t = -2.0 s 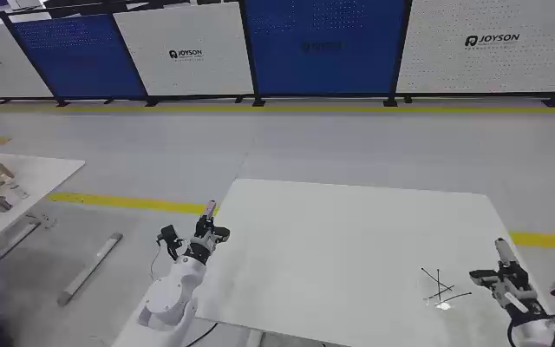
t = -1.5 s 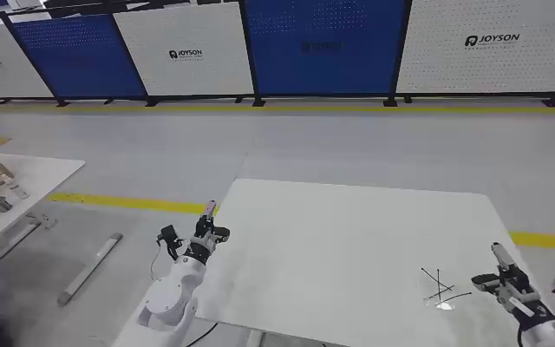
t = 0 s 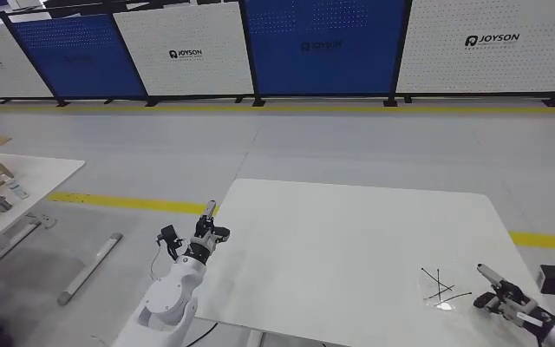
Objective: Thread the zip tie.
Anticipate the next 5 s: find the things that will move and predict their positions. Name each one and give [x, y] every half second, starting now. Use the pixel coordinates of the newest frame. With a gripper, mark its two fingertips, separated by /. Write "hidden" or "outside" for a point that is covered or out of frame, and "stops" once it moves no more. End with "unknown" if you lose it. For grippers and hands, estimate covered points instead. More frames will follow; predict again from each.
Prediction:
black zip tie: [453, 298] [453, 298] [453, 298] [454, 297] [459, 294] [464, 291] [448, 287] [433, 282] [418, 275] [406, 265] [401, 259]
robot's left gripper: [223, 228]/[212, 199] [223, 228]/[212, 199] [223, 228]/[212, 199] [223, 228]/[212, 199] [223, 228]/[212, 199] [223, 228]/[212, 199] [223, 228]/[212, 199] [223, 228]/[212, 199] [223, 228]/[212, 199] [255, 230]/[246, 202] [265, 231]/[259, 204]
robot's right gripper: [480, 265]/[477, 299] [481, 269]/[477, 300] [471, 277]/[472, 293] [468, 282]/[469, 293] [467, 286]/[467, 289] [481, 278]/[481, 279] [480, 276]/[480, 276] [445, 266]/[445, 266] [440, 266]/[440, 266] [428, 257]/[428, 257] [424, 253]/[424, 253]

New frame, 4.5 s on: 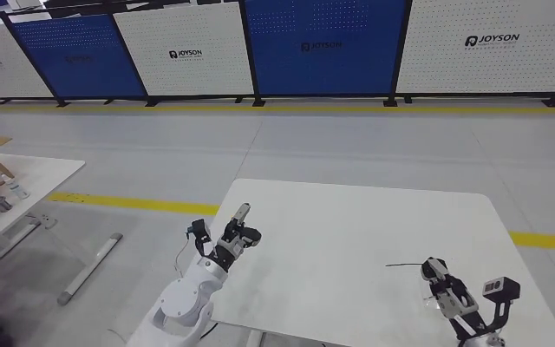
black zip tie: [406, 265] [401, 259] [387, 258] [370, 258] [354, 257] [349, 257] [348, 256] [344, 255] [343, 254] stops
robot's left gripper: [255, 230]/[246, 202] [265, 231]/[259, 204] [299, 248]/[299, 220] [314, 261]/[317, 232] [315, 257]/[318, 231] [324, 262]/[327, 237] [324, 262]/[327, 237] [324, 262]/[327, 237] [333, 258]/[337, 234] [334, 257]/[339, 235] [336, 258]/[341, 238]
robot's right gripper: [428, 257]/[428, 257] [424, 253]/[424, 253] [401, 254]/[401, 254] [383, 250]/[383, 251] [378, 251]/[378, 251] [368, 251]/[368, 251] [368, 251]/[368, 251] [363, 248]/[363, 248] stops

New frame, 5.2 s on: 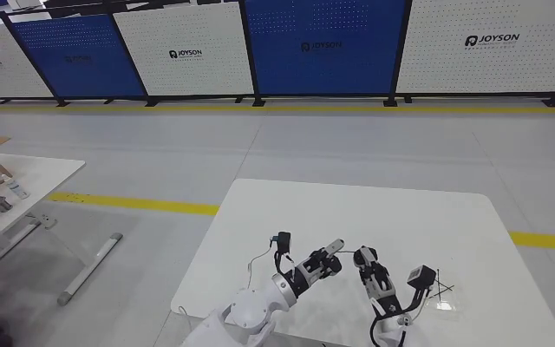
black zip tie: [341, 252] [337, 251] [336, 251] [336, 250] [336, 251] [334, 250] [334, 249] [334, 248] [327, 246] [319, 244] [300, 225]
robot's left gripper: [336, 257]/[342, 239] [337, 257]/[342, 240] [335, 249]/[339, 237] [337, 245]/[339, 239] [339, 244]/[339, 243] [340, 246]/[341, 244] [338, 246]/[341, 242] [339, 244]/[339, 244] [327, 240]/[327, 239] [323, 240]/[323, 239] [300, 218]/[300, 218]
robot's right gripper: [361, 246]/[361, 246] [358, 245]/[358, 246] [355, 247]/[355, 247] [357, 246]/[357, 247] [356, 246]/[356, 246] [356, 245]/[355, 245] [355, 245]/[355, 245] [354, 245]/[354, 245] [383, 241]/[364, 256] [391, 243]/[368, 259] [391, 243]/[368, 259]

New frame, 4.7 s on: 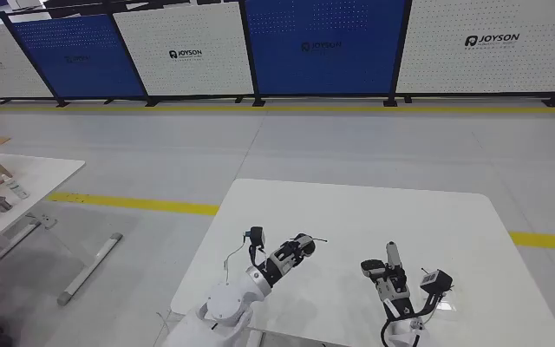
black zip tie: [307, 239] [295, 216] [289, 211] [292, 216] [307, 240] [304, 246] [299, 238] [294, 230] [293, 221] [298, 218] [304, 222]
robot's left gripper: [312, 235]/[312, 234] [296, 211]/[296, 211] [295, 207]/[295, 207] [287, 203]/[286, 203] [311, 236]/[311, 236] [309, 242]/[309, 242] [302, 249]/[302, 249] [295, 223]/[295, 223] [298, 219]/[298, 219] [297, 212]/[296, 212] [309, 218]/[308, 218]

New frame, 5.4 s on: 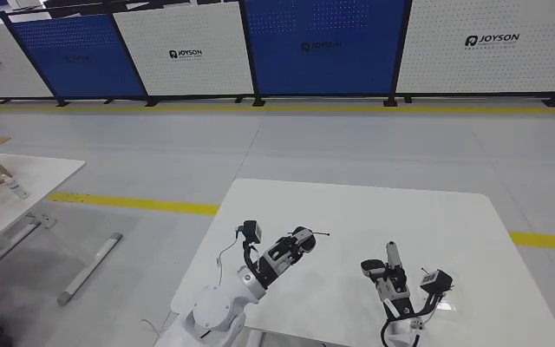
black zip tie: [308, 232] [304, 236] [305, 238] [319, 239] [323, 246] stops
robot's left gripper: [311, 228]/[311, 228] [309, 234]/[309, 234] [307, 231]/[307, 231] [321, 236]/[321, 236] [327, 242]/[327, 242] stops
robot's right gripper: [391, 243]/[368, 259] [391, 243]/[368, 259] [391, 243]/[368, 259] [391, 243]/[368, 259] [391, 243]/[368, 259] [405, 235]/[388, 252] [417, 231]/[414, 257] [433, 233]/[431, 257] [442, 240]/[451, 266] [436, 251]/[453, 275] [425, 285]/[456, 303]

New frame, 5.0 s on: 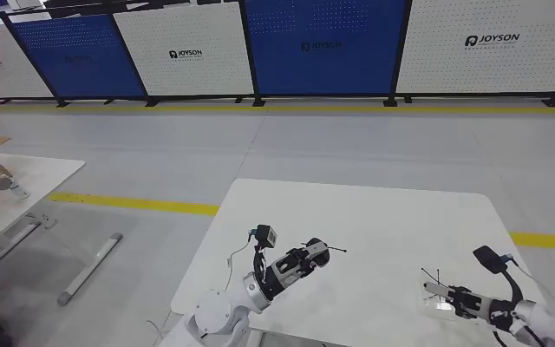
robot's right gripper: [425, 285]/[456, 303] [425, 285]/[456, 304] [414, 298]/[461, 303] [419, 297]/[466, 301] [420, 300]/[469, 299] [420, 300]/[469, 300] [428, 284]/[477, 287] [422, 277]/[471, 279] [412, 270]/[462, 274] stops

